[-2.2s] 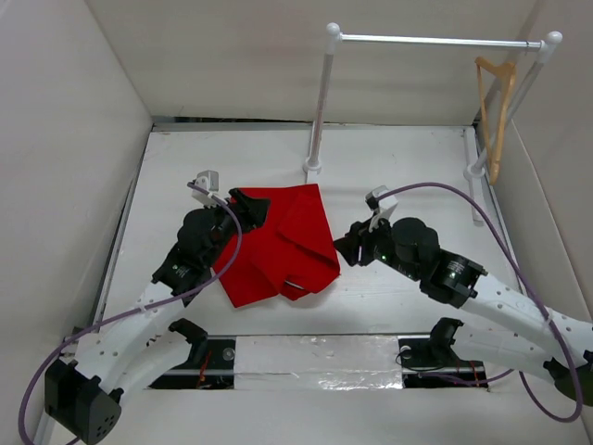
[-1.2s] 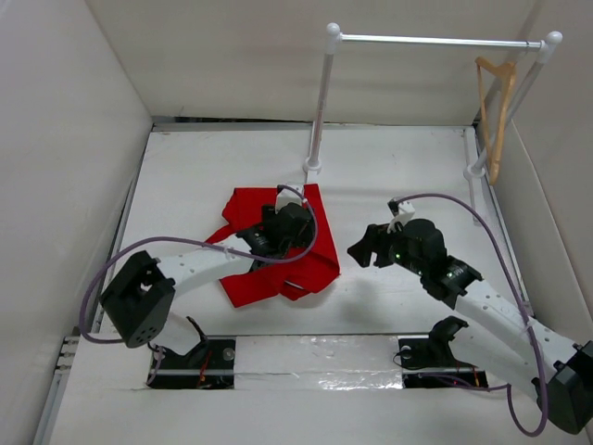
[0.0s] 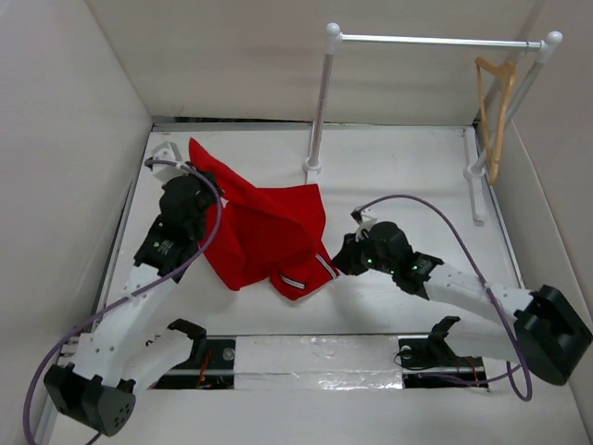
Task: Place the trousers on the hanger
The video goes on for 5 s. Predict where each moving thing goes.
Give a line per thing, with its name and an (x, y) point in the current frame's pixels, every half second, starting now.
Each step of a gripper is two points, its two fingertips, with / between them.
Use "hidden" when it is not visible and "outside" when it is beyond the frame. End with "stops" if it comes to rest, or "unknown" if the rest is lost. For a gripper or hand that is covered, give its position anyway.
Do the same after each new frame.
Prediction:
red trousers: (262, 226) (247, 225) (244, 222) (250, 219) (269, 228) (290, 257) (306, 257) (301, 244) stops
robot's left gripper: (209, 175)/(213, 173) (164, 174)/(167, 171) (169, 166)/(173, 163) (173, 160)/(177, 158) (127, 143)/(130, 140) (106, 171)/(109, 168) (145, 164)/(149, 161) (115, 176)/(118, 173) (120, 171)/(136, 151) (304, 201)/(315, 200) (324, 266)/(345, 276)
robot's right gripper: (330, 262)/(333, 261) (295, 267)/(312, 258) (289, 288)/(302, 278) (281, 271)/(281, 271) (408, 201)/(408, 201) (415, 211)/(415, 211) (435, 203)/(435, 203) (445, 187)/(445, 187) (417, 171)/(427, 178) (426, 216)/(441, 230) (421, 236)/(435, 251)

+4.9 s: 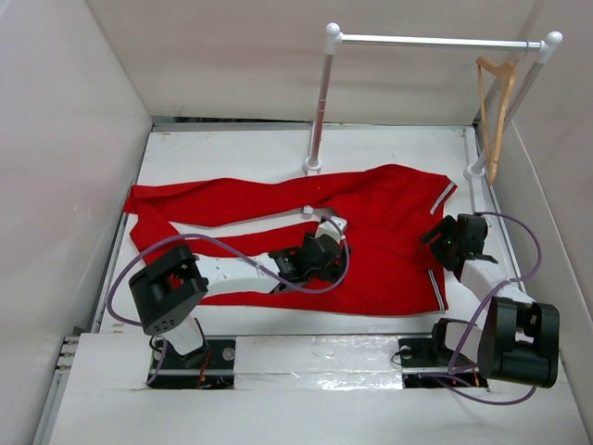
red trousers: (302, 243) (305, 244) (320, 264) (320, 264) (320, 264) (320, 264) (320, 264) (312, 258) (302, 248) (311, 251) (311, 252)
robot's left gripper: (321, 261)/(344, 271) (349, 289)/(352, 291) (378, 306)/(390, 318) (240, 198)/(256, 189) (178, 190)/(185, 179) (159, 222)/(172, 198) (169, 200)/(170, 197) (154, 160)/(156, 158) (130, 139)/(132, 136) (129, 152)/(133, 145) (182, 143)/(190, 134)
robot's right gripper: (421, 238)/(435, 253) (435, 244)/(435, 244) (456, 226)/(471, 244) (391, 224)/(391, 224) (343, 244)/(343, 244) (339, 242)/(339, 242) (333, 257)/(333, 257) (339, 248)/(339, 248) (350, 237)/(351, 237) (363, 230)/(364, 230) (378, 224)/(378, 224)

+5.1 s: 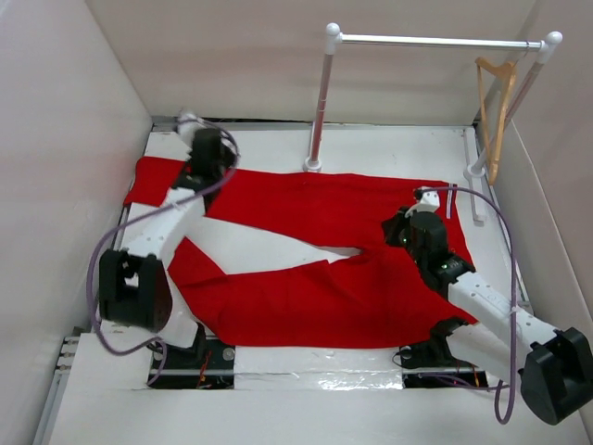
robot's left gripper: (226, 153)/(229, 150) (210, 236)/(218, 227) (197, 277)/(212, 245) (210, 280)/(218, 266) (208, 286)/(212, 275) (190, 230)/(192, 227) (142, 194)/(144, 191) (160, 195)/(163, 194) (156, 201)/(159, 199) (164, 200)/(167, 199) (164, 201)/(168, 200)
robot's right gripper: (381, 222)/(381, 222) (355, 233)/(355, 233) (349, 236)/(349, 236) (350, 237)/(350, 237) (350, 239)/(350, 239) (351, 238)/(351, 238) (364, 245)/(364, 245) (364, 240)/(364, 240) (361, 206)/(361, 206) (439, 198)/(446, 205) (442, 203)/(454, 219)

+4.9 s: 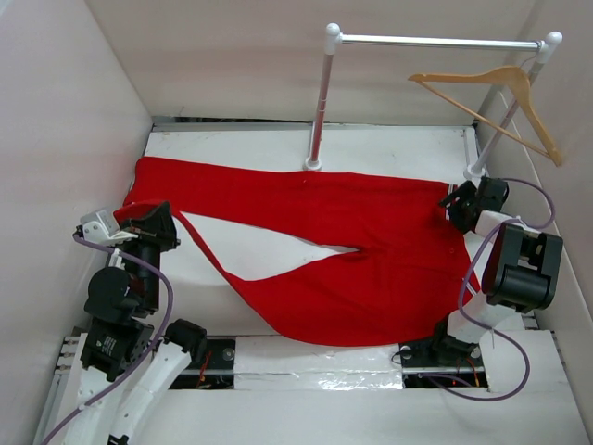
red trousers: (312, 245) (312, 245) (312, 243) (312, 234) (313, 234) (313, 234) (316, 233) (318, 233) (314, 233) (301, 220) (287, 205)
robot's left gripper: (165, 201)/(168, 199) (159, 204)/(163, 202) (157, 205)/(160, 204) (148, 207)/(152, 205) (155, 206)/(158, 205) (148, 211)/(151, 210) (140, 213)/(143, 211) (114, 220)/(116, 218) (102, 230)/(104, 227) (151, 189)/(154, 186) (105, 195)/(108, 191)
robot's right gripper: (440, 204)/(451, 219) (445, 203)/(457, 215) (442, 206)/(442, 206) (439, 177)/(439, 177) (471, 205)/(480, 219) (488, 268)/(492, 286) (486, 273)/(486, 273) (518, 258)/(518, 258) (511, 235)/(511, 235) (493, 203)/(493, 203) (492, 199)/(492, 199)

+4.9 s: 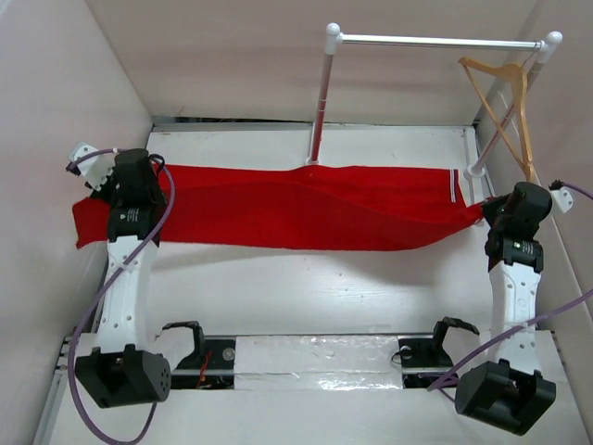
red trousers: (286, 206) (288, 204) (290, 202) (291, 196) (304, 193) (304, 193) (304, 193) (304, 193) (304, 193) (305, 198) (308, 224)
wooden hanger: (506, 108) (505, 107) (504, 107) (498, 88) (497, 67) (496, 71) (507, 105) (518, 114) (513, 112) (506, 104) (513, 108)
robot's left gripper: (108, 191)/(110, 188) (111, 193)/(113, 190) (115, 176)/(117, 174) (124, 161)/(126, 159) (132, 160)/(144, 152) (139, 186)/(152, 176) (157, 217)/(170, 200) (173, 232)/(185, 213) (175, 219)/(184, 206) (180, 211)/(181, 208) (172, 238)/(174, 235)
robot's right gripper: (494, 200)/(494, 200) (488, 194)/(488, 194) (478, 176)/(478, 176) (466, 164)/(466, 164) (465, 154)/(468, 158) (445, 157)/(462, 174) (430, 212)/(430, 212) (434, 216)/(444, 233) (434, 216)/(434, 216) (436, 222)/(436, 222) (452, 242)/(452, 242)

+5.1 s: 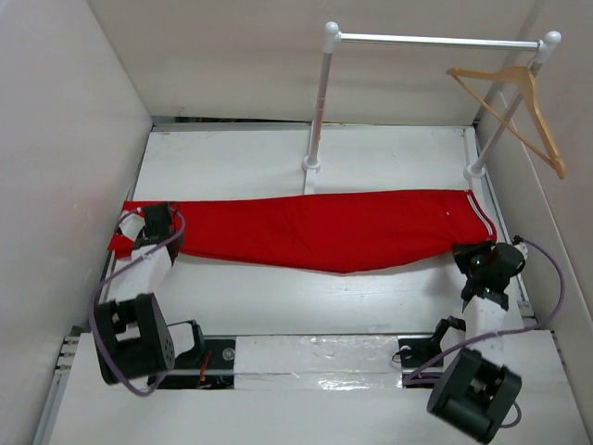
red trousers: (309, 230) (306, 237) (302, 237) (284, 235) (285, 230) (323, 222) (295, 234) (248, 250) (239, 253) (246, 250) (260, 243)
robot's left gripper: (171, 247)/(173, 244) (178, 232)/(182, 225) (273, 219)/(276, 218) (282, 247)/(285, 246) (295, 264)/(298, 264) (363, 249)/(366, 249) (198, 162)/(203, 159) (162, 185)/(168, 180) (240, 219)/(249, 215) (247, 233)/(255, 229) (241, 239)/(248, 235)
robot's right gripper: (456, 244)/(456, 244) (457, 248)/(467, 270) (470, 257)/(470, 257) (415, 213)/(415, 213) (416, 170)/(416, 170) (425, 147)/(425, 147) (295, 139)/(295, 139) (184, 251)/(207, 236) (302, 232)/(311, 229) (332, 264)/(332, 264) (353, 226)/(361, 227)

